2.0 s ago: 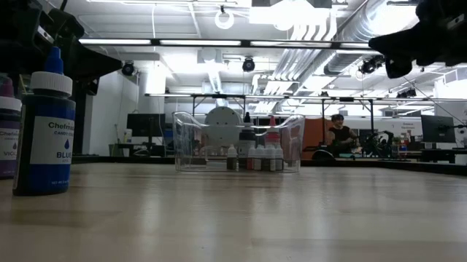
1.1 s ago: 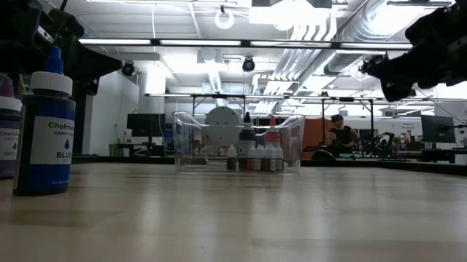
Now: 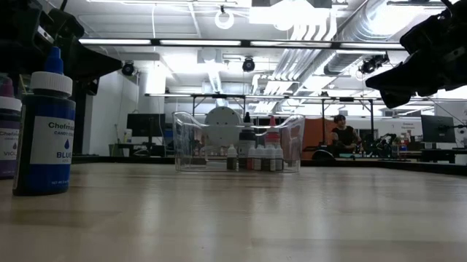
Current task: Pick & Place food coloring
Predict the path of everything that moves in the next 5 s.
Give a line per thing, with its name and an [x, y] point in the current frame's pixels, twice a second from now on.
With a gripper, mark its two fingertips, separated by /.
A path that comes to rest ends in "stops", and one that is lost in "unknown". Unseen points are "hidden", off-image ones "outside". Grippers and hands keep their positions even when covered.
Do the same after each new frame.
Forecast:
robot's left gripper: [118, 64]/[118, 64] [118, 64]/[118, 64] [113, 47]/[113, 47] [100, 1]/[100, 1] [70, 8]/[70, 8] [31, 40]/[30, 40] [30, 66]/[19, 55] [36, 76]/[25, 69] [27, 86]/[12, 80] [29, 94]/[13, 89] [23, 99]/[5, 93]

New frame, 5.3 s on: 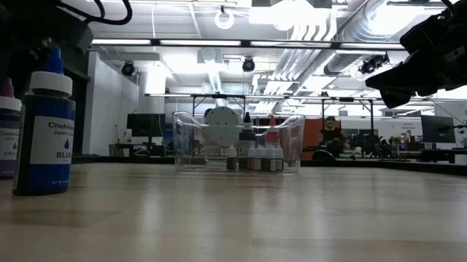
violet food coloring bottle: [4, 133] [5, 132] [21, 126] [76, 91] [126, 65] [170, 75] [198, 100] [218, 124] [222, 138] [222, 142] [224, 144]
robot's left gripper: [24, 98]/[7, 94] [22, 98]/[12, 94] [36, 87]/[27, 84] [76, 59]/[69, 55] [120, 44]/[116, 40] [159, 50]/[156, 50] [190, 69]/[188, 71] [206, 100]/[201, 102] [210, 109]/[206, 111] [212, 111]/[208, 112] [210, 115]/[206, 116]

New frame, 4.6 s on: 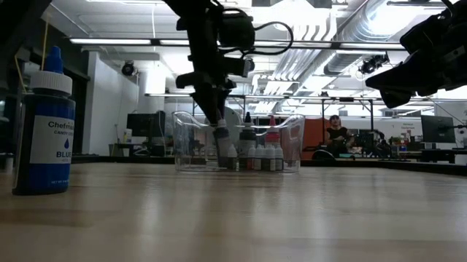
robot's left gripper: [210, 114]/[206, 115] [211, 115]/[207, 116] [213, 115]/[207, 116] [212, 104]/[207, 108] [200, 61]/[194, 60] [131, 19]/[115, 6] [79, 42]/[49, 26] [79, 64]/[29, 40] [94, 70]/[40, 46] [97, 84]/[43, 63] [97, 90]/[44, 71]

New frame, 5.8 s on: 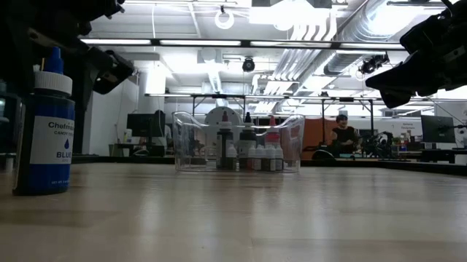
blue food coloring bottle: [45, 131] [45, 131] [46, 131] [43, 130] [39, 130] [53, 122] [79, 110] [105, 98] [132, 88] [178, 85] [207, 105]
robot's left gripper: [94, 97]/[55, 82] [93, 99]/[54, 85] [94, 99]/[55, 86] [91, 93]/[52, 80] [82, 90]/[53, 79] [75, 87]/[48, 77] [94, 85]/[74, 78] [118, 71]/[105, 65] [131, 61]/[122, 56] [174, 59]/[170, 57] [201, 78]/[200, 78]

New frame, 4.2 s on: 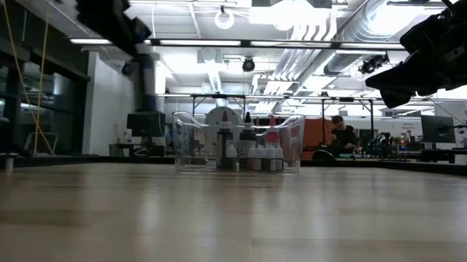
blue food coloring bottle: [145, 82] [201, 88] [212, 116] [219, 138] [222, 141] [225, 144] stops
robot's left gripper: [145, 56]/[138, 52] [192, 66]/[189, 66] [202, 93]/[202, 93] [209, 112]/[210, 112] [214, 117]/[215, 116] [212, 118]/[214, 117] [208, 104]/[211, 103] [200, 66]/[201, 58] [163, 58]/[159, 45] [136, 66]/[127, 52] [126, 61]/[111, 46]

